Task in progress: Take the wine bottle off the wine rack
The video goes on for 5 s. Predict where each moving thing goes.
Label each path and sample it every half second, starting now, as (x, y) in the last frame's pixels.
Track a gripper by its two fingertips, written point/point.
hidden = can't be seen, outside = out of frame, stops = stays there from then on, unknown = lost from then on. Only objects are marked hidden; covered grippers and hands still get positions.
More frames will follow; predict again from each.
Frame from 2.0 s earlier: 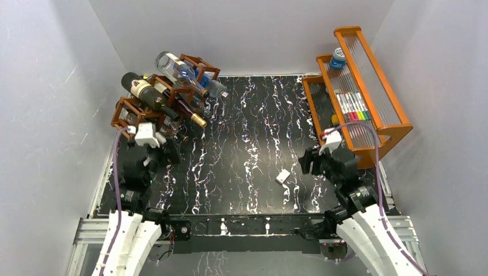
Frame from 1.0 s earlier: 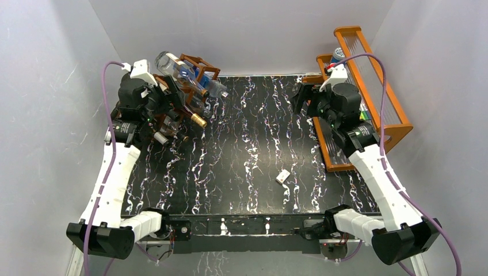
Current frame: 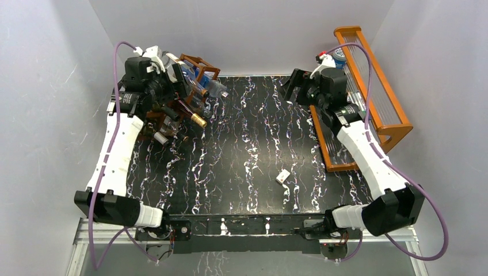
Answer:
robot's left gripper: (168, 94)/(191, 89) (176, 94)/(198, 89) (186, 92)/(207, 85) (175, 92)/(199, 86) (139, 89)/(167, 81) (143, 107)/(171, 100) (141, 110)/(169, 103) stops
robot's right gripper: (279, 89)/(299, 92) (280, 89)/(296, 93) (280, 90)/(295, 94) (252, 104)/(266, 103) (189, 125)/(202, 123) (169, 120)/(182, 120) (161, 118)/(171, 119) (160, 116)/(169, 117) (161, 116)/(167, 117) (161, 116)/(167, 117) (168, 117)/(173, 119)

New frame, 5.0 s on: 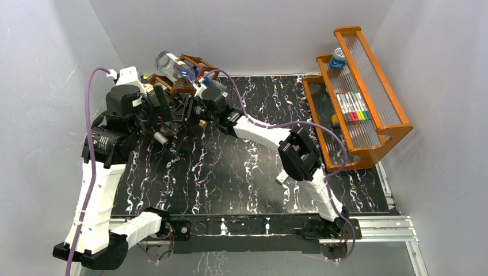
dark green wine bottle: (151, 96) (155, 98) (160, 101) (165, 104) (169, 106) (171, 107) (171, 107) (169, 109) (168, 110) (176, 95) (184, 80)
robot's left gripper: (140, 114)/(168, 107) (142, 112)/(170, 106) (147, 111)/(175, 104) (150, 115)/(177, 108) (154, 117)/(174, 102) (162, 113)/(172, 91) (166, 120)/(175, 98) (167, 118)/(174, 101) (166, 120)/(174, 103) (154, 108)/(170, 90) (145, 89)/(166, 76)
robot's right gripper: (168, 117)/(173, 119) (175, 112)/(179, 115) (181, 112)/(184, 116) (184, 113)/(187, 116) (187, 116)/(191, 119) (189, 118)/(192, 120) (188, 122)/(191, 124) (182, 129)/(190, 131) (183, 130)/(187, 132) (185, 127)/(188, 130) (199, 103)/(201, 107)

